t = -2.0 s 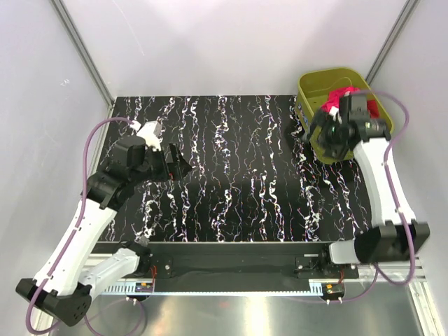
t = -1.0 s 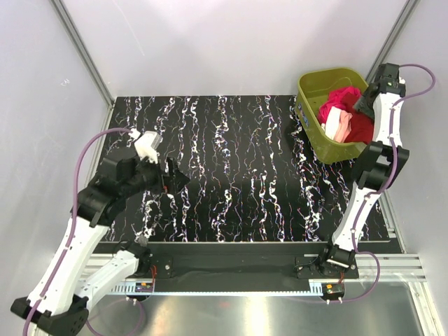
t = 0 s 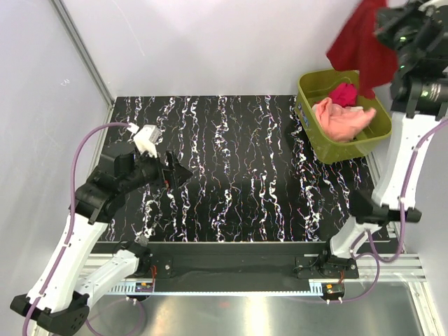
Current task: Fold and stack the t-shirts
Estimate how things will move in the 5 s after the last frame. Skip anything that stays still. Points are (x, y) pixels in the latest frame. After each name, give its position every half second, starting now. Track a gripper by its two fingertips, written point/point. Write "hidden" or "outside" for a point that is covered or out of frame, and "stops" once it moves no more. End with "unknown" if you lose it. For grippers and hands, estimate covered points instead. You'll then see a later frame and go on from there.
dark red t-shirt: (364, 43) (250, 175) (221, 205) (226, 201) (255, 179) (303, 133) (241, 191) (238, 192) (238, 192) (238, 191) (239, 187)
robot's left gripper: (171, 168)/(191, 172) (154, 161)/(177, 162) (180, 181)/(198, 179) (192, 186)/(209, 183) (184, 175)/(201, 173) (169, 150)/(188, 149) (159, 158)/(182, 156) (216, 202)/(232, 211) (210, 206)/(224, 217) (214, 210)/(219, 214) (214, 201)/(214, 202)
robot's right gripper: (383, 11)/(383, 11) (243, 107)/(251, 111) (250, 179)/(262, 182) (251, 193)/(255, 194) (265, 171)/(265, 171) (256, 123)/(256, 123) (223, 168)/(239, 168) (263, 193)/(280, 198) (252, 219)/(265, 226) (246, 226)/(258, 231) (246, 215)/(246, 215)

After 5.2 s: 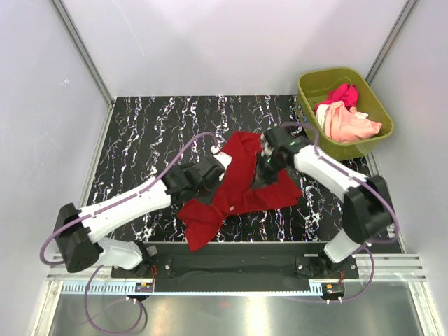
dark red t-shirt: (239, 186) (230, 170) (183, 161) (156, 166) (213, 190) (220, 192) (221, 192) (223, 185) (225, 179) stops
robot's left gripper: (209, 195)/(209, 195) (202, 151)/(202, 151) (93, 104)/(93, 104) (107, 62)/(107, 62) (209, 108)/(229, 116) (166, 162)/(189, 164) (160, 199)/(182, 193) (173, 175)/(192, 169) (152, 169)/(174, 164) (133, 208)/(147, 194) (153, 199)/(157, 195)
robot's right gripper: (251, 187)/(251, 187) (272, 113)/(272, 113) (201, 137)/(201, 137) (217, 140)/(217, 140) (285, 162)/(296, 168) (270, 170)/(287, 176) (257, 177)/(275, 181) (268, 176)/(286, 180) (274, 181)/(290, 184) (262, 188)/(275, 192) (260, 188)/(272, 191)

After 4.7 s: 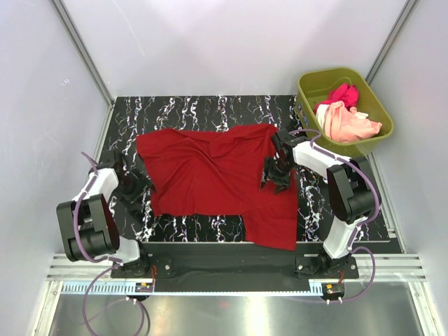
robot's left gripper: (143, 206)/(155, 192) (155, 197)/(155, 197) (185, 174)/(204, 171) (199, 186)/(206, 183) (197, 189)/(207, 185) (199, 184)/(204, 181) (202, 183)/(206, 181) (205, 171)/(216, 168) (202, 179)/(211, 176) (206, 181)/(213, 178) (210, 180)/(210, 180)
robot's right gripper: (261, 189)/(273, 193) (261, 188)/(272, 191) (267, 182)/(279, 187) (271, 188)/(282, 193) (272, 187)/(284, 192) (273, 188)/(284, 193) (274, 189)/(285, 194) (274, 190)/(285, 194) (275, 191)/(285, 196) stops

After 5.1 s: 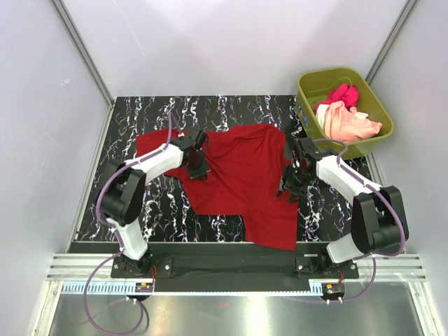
robot's left gripper: (206, 177)/(206, 177) (190, 189)/(190, 189) (168, 208)/(177, 206) (172, 205)/(181, 200) (177, 207)/(187, 201) (183, 206)/(184, 205) (172, 204)/(172, 204) (140, 195)/(152, 189) (148, 200)/(155, 192) (152, 200)/(159, 190) (153, 199)/(156, 195)
robot's right gripper: (277, 197)/(287, 201) (276, 204)/(285, 208) (272, 205)/(281, 209) stops

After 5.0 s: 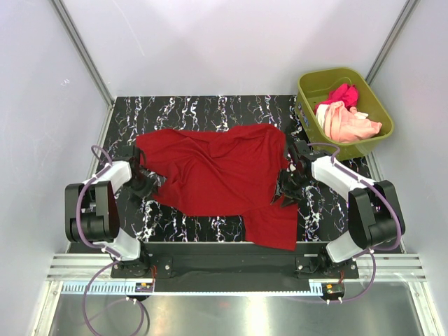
dark red t-shirt: (227, 178) (225, 178) (219, 174) (220, 174) (220, 174) (220, 174) (216, 169) (214, 146) (220, 122) (239, 158) (221, 185)
robot's left gripper: (153, 199)/(156, 196) (141, 192)/(141, 192) (129, 192)/(129, 192) (129, 190)/(129, 190) (129, 189)/(129, 189) (129, 189)/(129, 189) (128, 187)/(128, 187) (113, 132)/(113, 132) (94, 93)/(94, 93) (44, 112)/(44, 112) (86, 84)/(86, 84)
robot's right gripper: (272, 203)/(280, 206) (277, 206)/(282, 208) (259, 179)/(271, 182) (290, 215)/(296, 217) (284, 220)/(292, 223) (285, 221)/(293, 224) (287, 211)/(287, 211) (288, 109)/(288, 109) (323, 70)/(323, 70) (428, 125)/(428, 125) (323, 53)/(323, 53)

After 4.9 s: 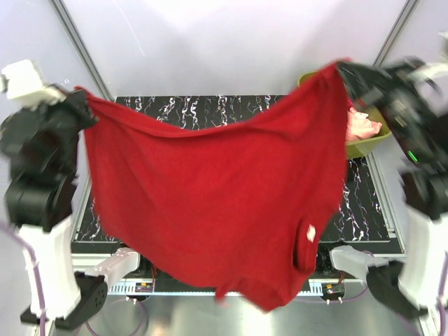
dark red t-shirt: (221, 192) (221, 129) (225, 128) (219, 183) (221, 186) (223, 178) (223, 179) (222, 182) stops
robot's left gripper: (79, 89)/(79, 89) (76, 69)/(76, 69) (8, 92)/(8, 92) (81, 87)/(81, 87) (134, 136)/(134, 136) (145, 135)/(145, 135) (144, 140)/(144, 140) (142, 147)/(142, 147) (139, 151)/(139, 151) (138, 152)/(139, 152) (126, 155)/(137, 150)
robot's right gripper: (341, 59)/(341, 59) (333, 41)/(333, 41) (415, 79)/(415, 79) (336, 58)/(336, 58) (274, 98)/(274, 98) (274, 94)/(274, 94) (279, 113)/(279, 113) (285, 127)/(285, 127) (283, 143)/(283, 143) (283, 147)/(283, 147) (282, 160)/(294, 165)

